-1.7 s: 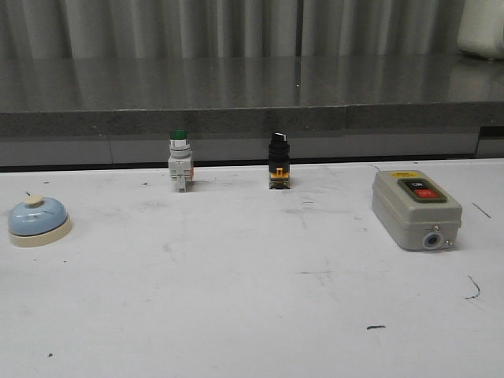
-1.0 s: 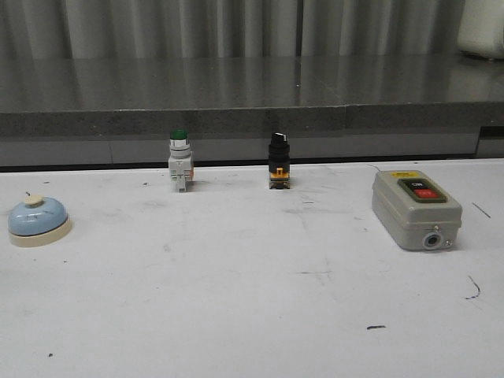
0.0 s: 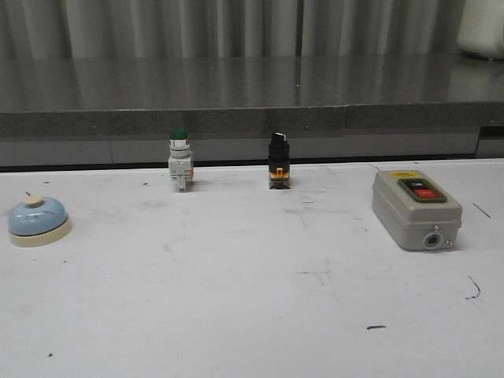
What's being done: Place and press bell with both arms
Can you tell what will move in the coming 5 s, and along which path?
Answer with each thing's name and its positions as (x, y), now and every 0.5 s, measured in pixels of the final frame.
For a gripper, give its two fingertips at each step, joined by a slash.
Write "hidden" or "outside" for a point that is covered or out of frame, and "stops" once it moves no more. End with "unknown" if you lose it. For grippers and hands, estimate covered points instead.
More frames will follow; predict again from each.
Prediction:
blue bell with cream base: (39, 221) (39, 221) (39, 221) (39, 221) (40, 221) (41, 221) (42, 221) (94, 201) (210, 206) (238, 228) (239, 228)
robot's left gripper: outside outside outside outside outside/(17, 154) (14, 222)/(67, 224) (26, 227)/(66, 229) (72, 203)/(112, 206) (216, 207)/(254, 219) (228, 228)/(266, 241) (216, 193)/(266, 207)

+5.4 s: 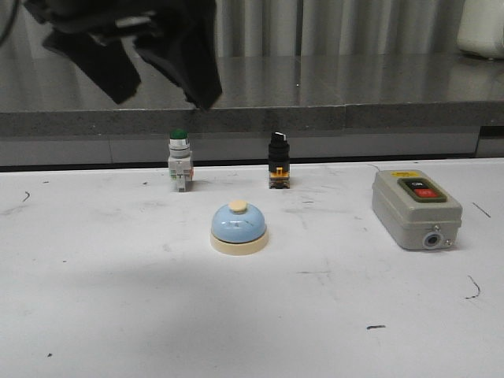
robot's left gripper: (131, 98)/(190, 105) outside/(15, 51) outside stops
robot's right gripper: outside outside outside outside outside outside (277, 43)/(277, 43) (225, 146)/(225, 146) (226, 199)/(226, 199) (264, 62)/(264, 62) outside

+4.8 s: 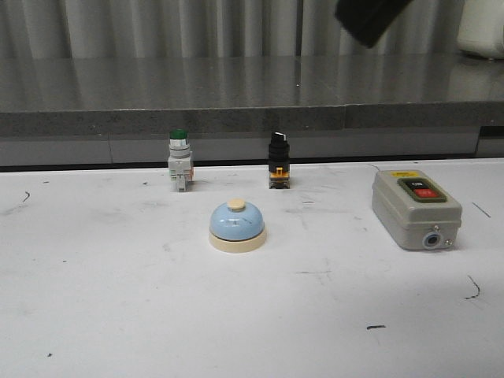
robot's right gripper: (365, 12)/(365, 12) outside outside stops

